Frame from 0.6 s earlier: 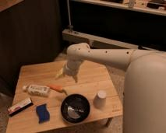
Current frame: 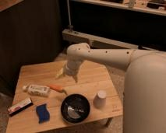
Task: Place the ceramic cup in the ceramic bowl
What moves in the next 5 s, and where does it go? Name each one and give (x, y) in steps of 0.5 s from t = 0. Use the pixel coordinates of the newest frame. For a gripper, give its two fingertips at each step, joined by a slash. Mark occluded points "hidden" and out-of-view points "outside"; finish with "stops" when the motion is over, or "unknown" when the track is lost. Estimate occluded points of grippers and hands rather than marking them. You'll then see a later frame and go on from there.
white ceramic cup: (100, 99) (100, 99) (100, 99) (100, 99) (100, 99) (100, 99) (100, 99) (100, 99) (98, 99) (97, 98) (96, 98)
robot's right gripper: (57, 79)/(75, 81) (57, 79)/(75, 81) (57, 79)/(75, 81) (59, 78)/(77, 80) (75, 79)/(93, 83) (88, 85)/(107, 91) (88, 90)/(107, 97) (89, 91)/(107, 98) (90, 91)/(107, 98) (93, 93)/(100, 96) (96, 94)/(97, 94)

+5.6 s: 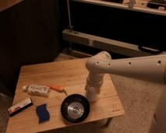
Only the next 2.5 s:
white ceramic cup: (92, 94) (83, 89) (75, 92) (70, 103) (70, 107) (74, 106)
robot's right gripper: (92, 89)/(93, 90) (80, 81)/(81, 81) (74, 84)/(76, 84) (69, 97)/(71, 97) (66, 102)/(74, 101) (64, 101)/(83, 99)

